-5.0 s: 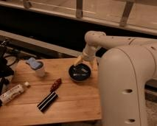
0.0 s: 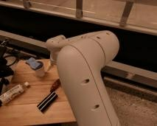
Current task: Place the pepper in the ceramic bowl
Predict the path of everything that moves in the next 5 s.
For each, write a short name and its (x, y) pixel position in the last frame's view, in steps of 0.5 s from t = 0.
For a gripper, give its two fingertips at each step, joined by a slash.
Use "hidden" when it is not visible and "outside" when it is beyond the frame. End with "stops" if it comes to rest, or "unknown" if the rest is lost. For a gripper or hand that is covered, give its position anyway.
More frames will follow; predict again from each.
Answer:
dark red pepper: (56, 85) (56, 86) (57, 86) (57, 87) (58, 87) (59, 88) (59, 89) (60, 89) (60, 90) (61, 91) (61, 91)
black striped rectangular object: (48, 102) (47, 102) (47, 103) (47, 103) (46, 103) (46, 104) (46, 104) (45, 105) (45, 105) stops
robot's right gripper: (49, 71)/(64, 68) (47, 75)/(63, 73) (45, 83)/(61, 81) (49, 83)/(64, 82) (55, 83)/(66, 82) (59, 83)/(63, 82) (58, 82)/(60, 82) (56, 83)/(60, 82) (53, 83)/(61, 82) (48, 83)/(63, 81) (49, 81)/(64, 79)

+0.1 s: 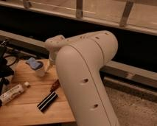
dark red pepper: (56, 85) (56, 86) (57, 86) (58, 87) (58, 88) (59, 88) (59, 89) (60, 89) (60, 90) (61, 91) (61, 91)
black striped rectangular object: (48, 102) (47, 102) (47, 103) (47, 103) (46, 104) (46, 104) (46, 104) (45, 105) (45, 105) stops
robot's right gripper: (48, 71)/(63, 68) (47, 77)/(63, 75) (45, 84)/(61, 82) (50, 83)/(65, 82) (56, 83)/(66, 82) (60, 83)/(62, 83) (58, 82)/(60, 82) (55, 83)/(60, 82) (52, 83)/(61, 82) (48, 83)/(63, 81) (49, 80)/(65, 79)

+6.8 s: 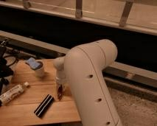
dark red pepper: (60, 91) (59, 89) (59, 82) (62, 67) (66, 65) (70, 67) (74, 69) (73, 70) stops
robot's right gripper: (59, 91)/(62, 91) (58, 89)/(59, 89) (56, 84)/(57, 84) (61, 66)/(62, 66) (66, 57)/(67, 57) (71, 61)/(72, 62) (74, 65)/(75, 65) (75, 69)/(76, 69) (73, 69)/(76, 69) (71, 69)/(76, 70) (76, 68)/(77, 68)

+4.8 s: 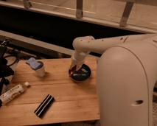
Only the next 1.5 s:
dark red pepper: (72, 71) (75, 70) (77, 69) (79, 68)
robot's right gripper: (73, 69)/(74, 69) (81, 65)/(82, 66) (76, 65)/(85, 67) (75, 65)/(85, 67)

